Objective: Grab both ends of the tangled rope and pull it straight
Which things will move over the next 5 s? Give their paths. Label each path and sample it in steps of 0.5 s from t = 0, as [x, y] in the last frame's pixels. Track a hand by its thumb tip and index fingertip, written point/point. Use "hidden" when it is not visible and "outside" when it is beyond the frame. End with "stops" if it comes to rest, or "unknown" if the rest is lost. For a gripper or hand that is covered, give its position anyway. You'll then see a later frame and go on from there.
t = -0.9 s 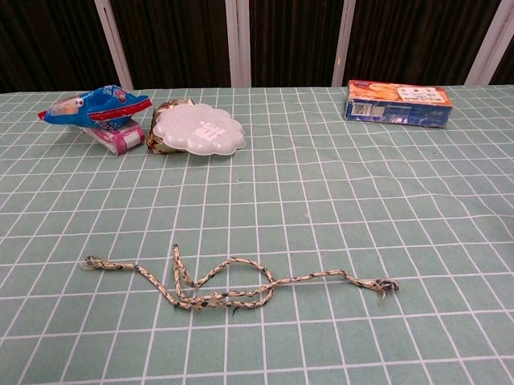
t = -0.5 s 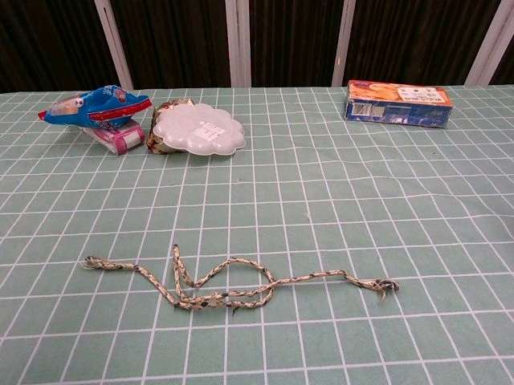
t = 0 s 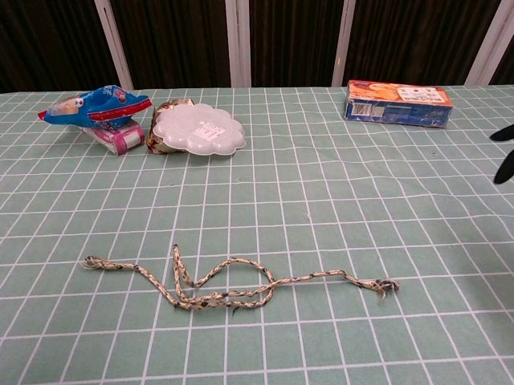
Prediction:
beige speckled rope: [233, 284] [233, 284] [233, 284] [233, 284] [234, 285] [235, 284] [238, 281] [242, 279] [244, 278] stops
left robot hand: outside outside outside outside outside outside [55, 233]/[80, 197] [120, 268]/[134, 243] [148, 276]/[153, 262] [157, 274]/[157, 268] [156, 273]/[153, 268]
right robot hand: [512, 215]/[496, 183] [404, 269]/[391, 249] [375, 287]/[366, 269] [369, 288]/[362, 271] [371, 289]/[372, 282] [375, 285]/[379, 280] [384, 276]/[389, 271] [394, 267]/[398, 262] [399, 264]/[403, 259] [401, 262]/[406, 257] [402, 261]/[406, 256]

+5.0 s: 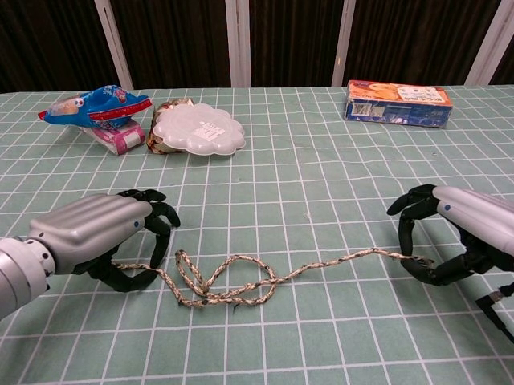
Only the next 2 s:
beige speckled rope: [247, 276] [251, 261] [267, 232] [272, 215] [271, 213]
left robot hand: [156, 273]/[153, 268] [127, 244]/[125, 240] [65, 215]/[63, 211] [25, 210]/[22, 205] [19, 219]/[16, 215]
right robot hand: [402, 261]/[406, 256] [414, 242]/[419, 237] outside outside outside

